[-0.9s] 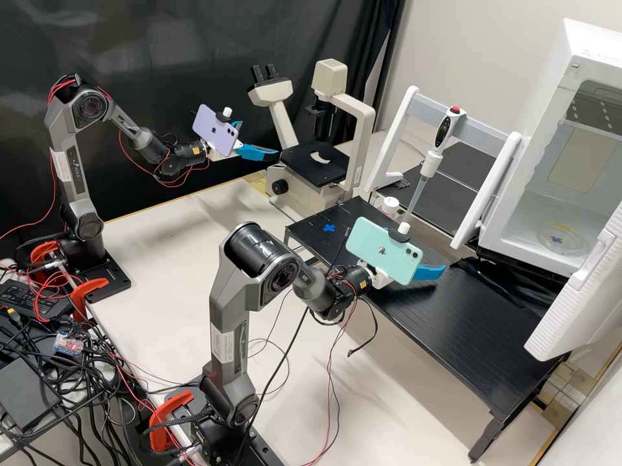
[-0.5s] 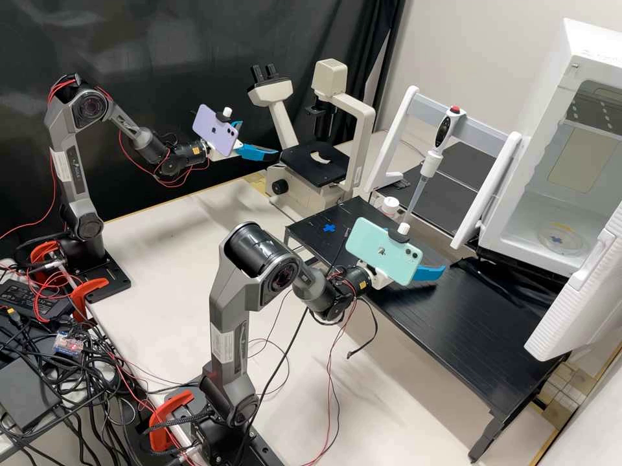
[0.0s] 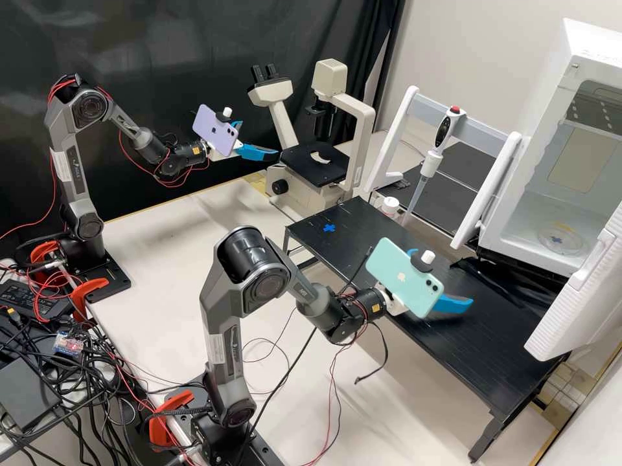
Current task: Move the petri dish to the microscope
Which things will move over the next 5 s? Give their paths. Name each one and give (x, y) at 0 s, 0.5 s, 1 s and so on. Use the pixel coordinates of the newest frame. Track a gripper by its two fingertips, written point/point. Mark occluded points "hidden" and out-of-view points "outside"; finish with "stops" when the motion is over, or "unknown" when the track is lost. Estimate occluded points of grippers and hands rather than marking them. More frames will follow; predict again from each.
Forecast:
robot's right gripper: (469, 304)/(422, 257) (536, 309)/(488, 254) (584, 277)/(533, 224) (596, 259)/(541, 215) (591, 261)/(535, 221) (584, 252)/(547, 227) (583, 254)/(547, 229) (583, 254)/(547, 229) (580, 257)/(543, 231) (593, 262)/(555, 235) (615, 252)/(576, 225)

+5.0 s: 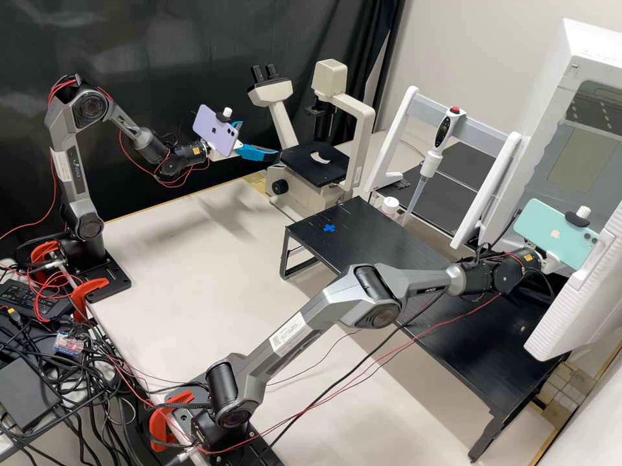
clear petri dish: hidden (551, 250) (530, 250) (433, 206) (349, 167) (315, 154) hidden hidden hidden hidden hidden
robot's right gripper: (615, 252)/(576, 225) (586, 262)/(548, 235) (565, 266)/(526, 236) (461, 216)/(422, 193) (368, 160)/(327, 150) (337, 149)/(300, 145) (334, 147)/(299, 143) (331, 154)/(298, 151) (331, 161)/(300, 154) (334, 163)/(303, 157) (335, 169)/(287, 160)

